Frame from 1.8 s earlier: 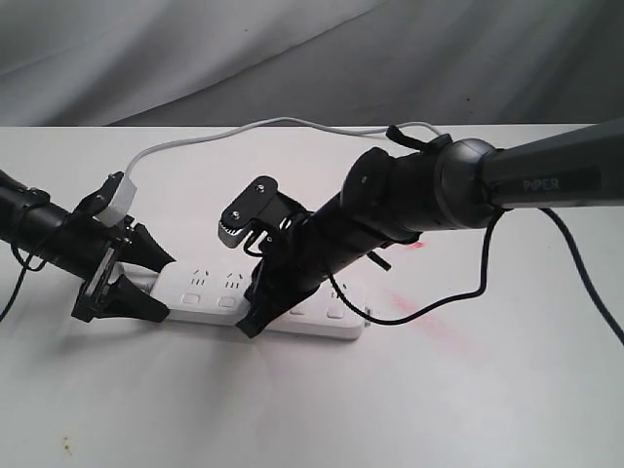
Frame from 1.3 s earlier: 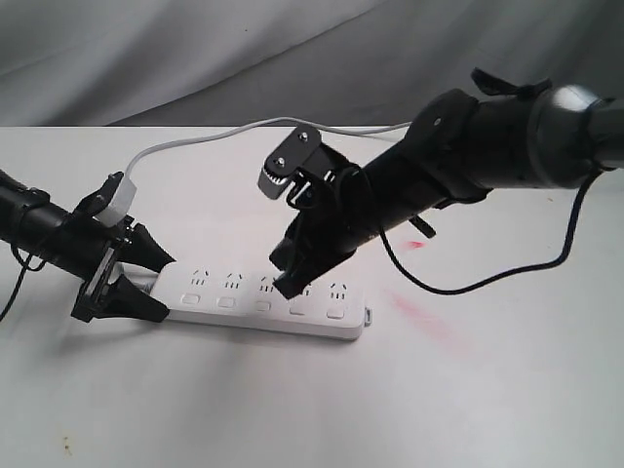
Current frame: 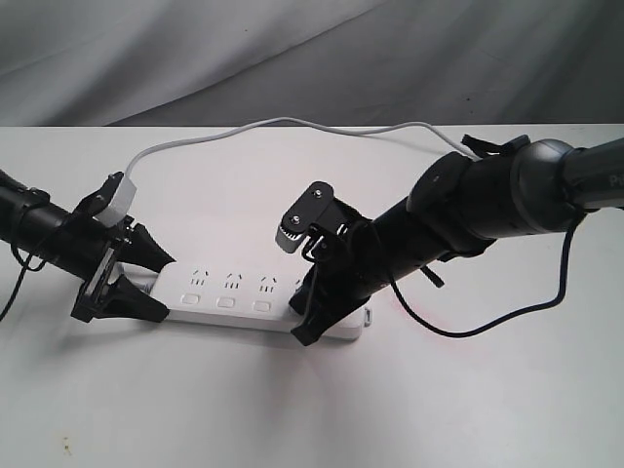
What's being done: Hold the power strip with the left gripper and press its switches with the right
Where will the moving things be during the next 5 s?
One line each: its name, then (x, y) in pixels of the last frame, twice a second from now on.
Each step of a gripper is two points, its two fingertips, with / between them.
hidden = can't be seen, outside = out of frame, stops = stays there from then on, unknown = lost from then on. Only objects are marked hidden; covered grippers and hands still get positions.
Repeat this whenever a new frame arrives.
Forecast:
right gripper: (293, 307)/(291, 301) (281, 306)/(279, 300) (283, 306)/(281, 300) (301, 308)/(298, 303) (319, 311)/(316, 305) (327, 311)/(325, 305) (320, 309)/(318, 304) (326, 311)/(323, 305) (326, 243)/(323, 238) outside outside

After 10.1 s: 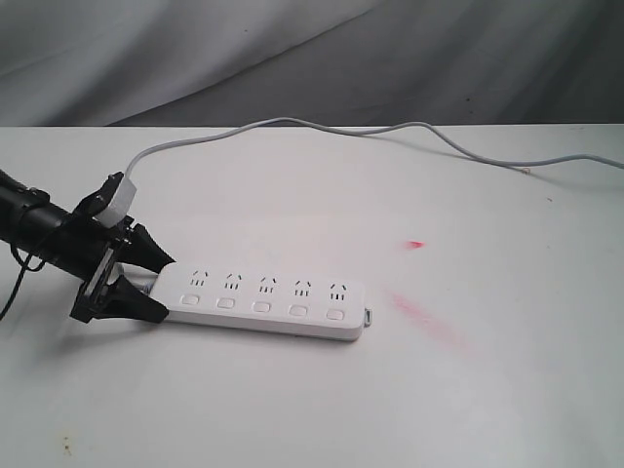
left gripper: (167, 315)/(174, 263) (167, 315)/(174, 263) (167, 315)/(174, 263) (168, 315)/(175, 263) (166, 320)/(177, 263) (153, 305)/(168, 239) (125, 223)/(131, 164) (85, 109)/(79, 63) (51, 32)/(43, 0) outside outside

